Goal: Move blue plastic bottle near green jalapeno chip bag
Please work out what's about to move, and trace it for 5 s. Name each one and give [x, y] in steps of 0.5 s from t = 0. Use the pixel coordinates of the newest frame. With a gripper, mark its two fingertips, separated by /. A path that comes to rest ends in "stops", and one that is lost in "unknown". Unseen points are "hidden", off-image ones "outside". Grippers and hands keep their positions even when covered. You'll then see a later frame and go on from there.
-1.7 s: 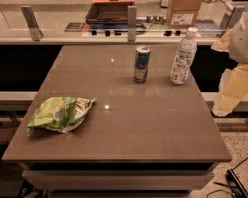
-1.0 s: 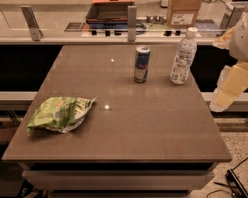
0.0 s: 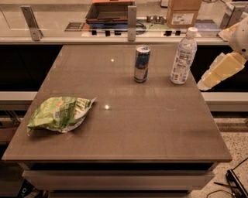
robot gripper with yellow fingers: [201, 87]/[219, 34] [195, 86]/[220, 40] [188, 84]/[221, 45] [187, 82]/[222, 46] [185, 79]/[223, 46] [183, 74]/[222, 45] [177, 66]/[215, 40] [174, 63]/[207, 42] [170, 62]/[200, 45] [171, 57]/[187, 46] [171, 55]/[182, 46]

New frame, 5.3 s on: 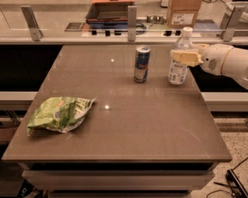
clear plastic water bottle: [181, 57] [180, 57] [179, 54] [171, 58] [162, 62] [151, 67] [135, 74] [121, 79] [110, 83] [107, 85] [109, 87]
robot gripper with yellow fingers: [171, 54]/[182, 46] [170, 53]/[180, 45] [169, 50]/[180, 42] [160, 55]/[171, 46] [151, 60]/[163, 50] [139, 65]/[151, 55] [122, 73]/[134, 61] [107, 78]/[120, 65] [95, 81]/[108, 68] [92, 83]/[106, 70] [95, 85]/[109, 72]

